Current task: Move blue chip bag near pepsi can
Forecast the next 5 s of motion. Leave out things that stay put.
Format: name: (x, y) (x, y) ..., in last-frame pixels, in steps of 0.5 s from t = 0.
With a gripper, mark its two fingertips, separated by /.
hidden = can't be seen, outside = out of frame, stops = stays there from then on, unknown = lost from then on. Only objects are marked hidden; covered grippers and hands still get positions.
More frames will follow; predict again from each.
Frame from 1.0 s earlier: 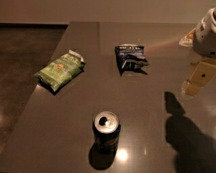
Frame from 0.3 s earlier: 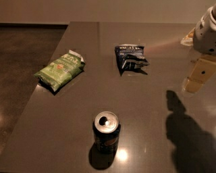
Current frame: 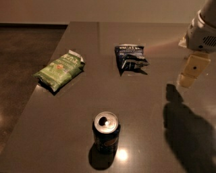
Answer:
blue chip bag: (131, 57) (131, 57) (131, 57) (131, 57) (131, 57) (131, 56) (132, 56) (138, 62) (142, 70) (146, 85) (145, 96)
robot gripper: (181, 90)/(180, 45) (168, 80)/(175, 45) (154, 75)/(168, 50) (143, 70)/(159, 51) (138, 67)/(152, 53) (136, 65)/(146, 56) (138, 61)/(140, 59) (142, 63)/(144, 61) (147, 69)/(149, 67) (155, 83)/(157, 80) (155, 95)/(158, 92)

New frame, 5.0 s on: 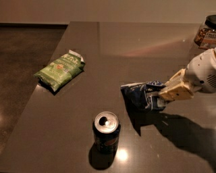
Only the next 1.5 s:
blue chip bag: (145, 96) (139, 103) (133, 107) (130, 110)
robot gripper: (155, 95)/(158, 92) (152, 101)/(155, 98) (148, 105)/(151, 101) (146, 107)/(149, 103)

